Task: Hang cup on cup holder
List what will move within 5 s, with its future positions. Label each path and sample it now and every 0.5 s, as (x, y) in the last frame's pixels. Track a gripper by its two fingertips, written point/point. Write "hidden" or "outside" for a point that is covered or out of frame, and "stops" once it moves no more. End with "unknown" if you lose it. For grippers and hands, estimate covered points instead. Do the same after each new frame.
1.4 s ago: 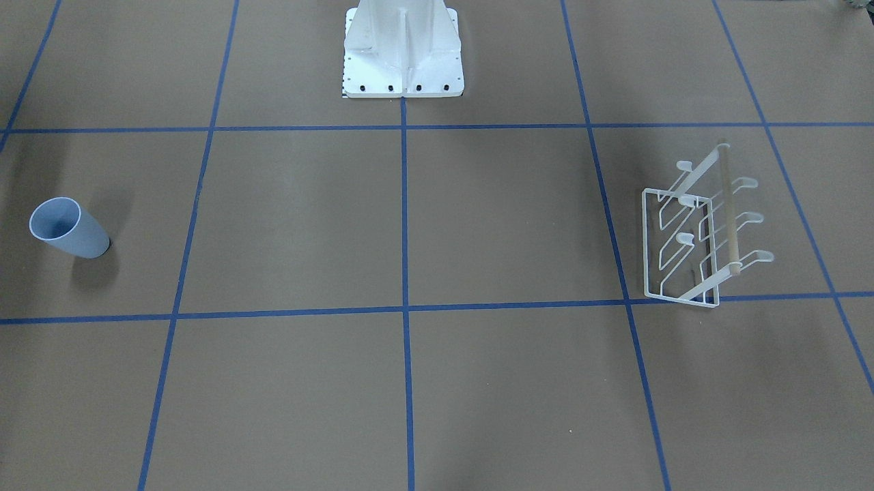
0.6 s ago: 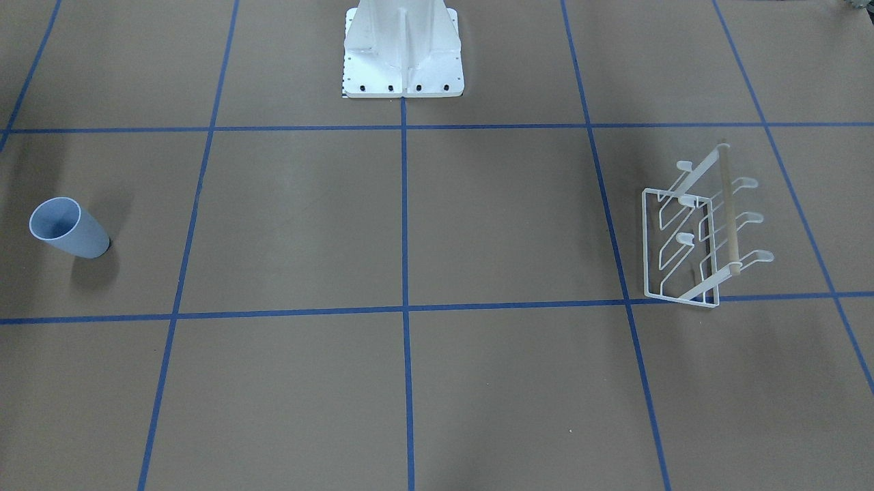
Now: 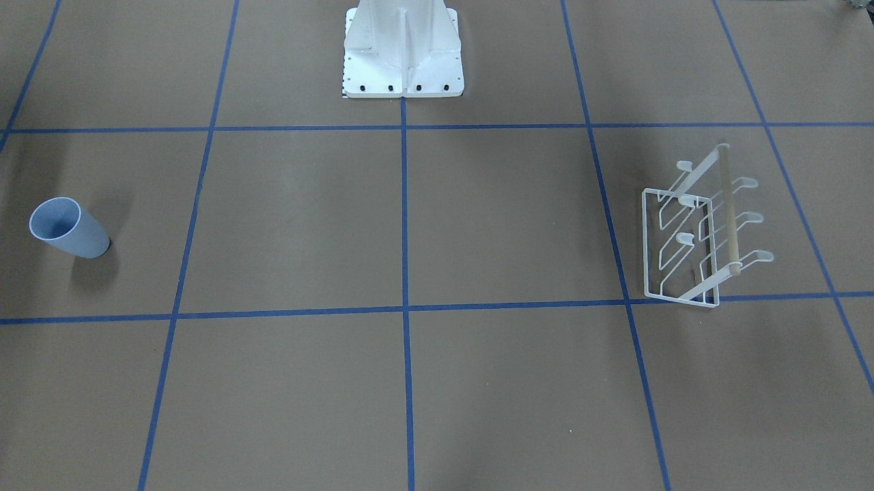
light blue cup: (70, 228) (70, 228) (70, 228) (70, 228) (70, 228) (70, 228) (70, 228) (70, 228) (76, 225) (111, 214) (198, 187)
robot's left gripper: outside outside outside outside outside outside outside outside outside outside outside/(849, 213)
robot's right gripper: outside outside outside outside outside (46, 216)/outside (56, 220)/(6, 238) (68, 219)/(20, 237) (53, 232)/(35, 238) (83, 223)/(81, 224) (187, 218)/(185, 219)

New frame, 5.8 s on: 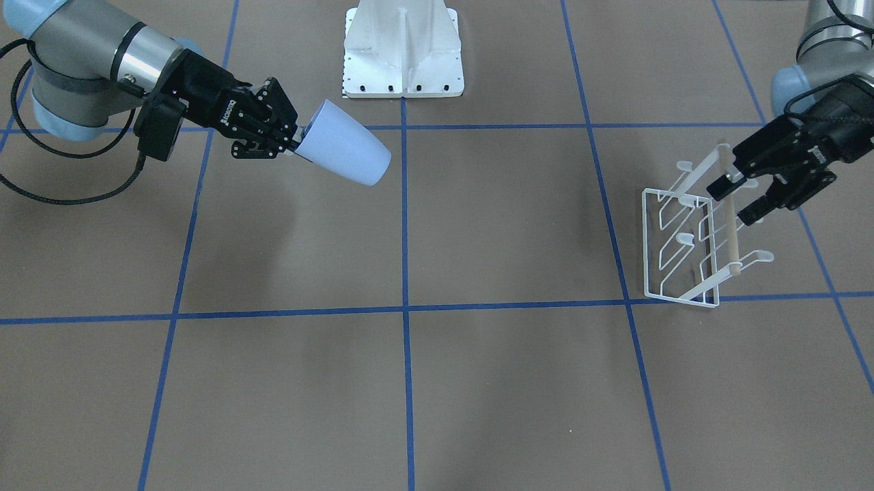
light blue cup: (341, 143) (364, 84) (375, 56) (386, 31) (387, 22) (388, 12) (389, 2) (415, 23) (460, 56) (561, 120) (661, 184)
robot's left gripper: (731, 219)/(702, 197) (611, 159)/(598, 128) (489, 93)/(483, 51) (424, 62)/(419, 18) (419, 58)/(414, 14) (411, 51)/(405, 6) (407, 24)/outside (424, 32)/outside (485, 94)/(482, 61) (591, 179)/(571, 161) (708, 196)/(675, 185)
robot's right gripper: (319, 154)/(318, 156) (346, 99)/(346, 101) (357, 68)/(357, 71) (368, 49)/(367, 52) (369, 34)/(369, 37) (372, 33)/(372, 35) (369, 12)/(368, 46) (329, 28)/(326, 87) (232, 136)/(214, 182) (136, 211)/(101, 241) (45, 249)/outside

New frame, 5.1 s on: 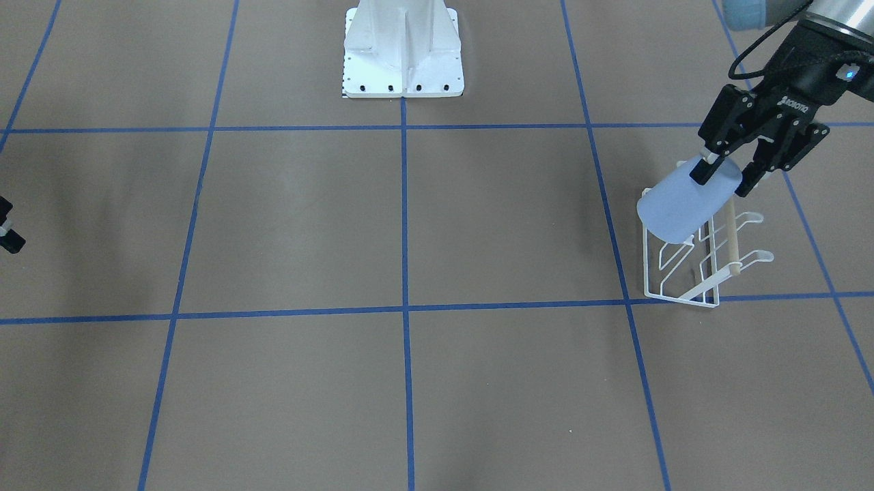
light blue cup: (687, 200) (708, 207) (706, 223) (704, 235) (699, 238) (694, 241) (674, 250) (665, 255) stops
robot's left gripper: (726, 194)/(690, 184) (749, 201)/(708, 196) (745, 219)/(705, 216) (737, 230)/(697, 228) (736, 234)/(696, 233) (724, 235)/(685, 234) (731, 233)/(681, 233) (757, 223)/(701, 222) outside/(822, 215) outside outside
robot's right gripper: (22, 250)/outside outside outside outside outside outside outside outside outside outside outside

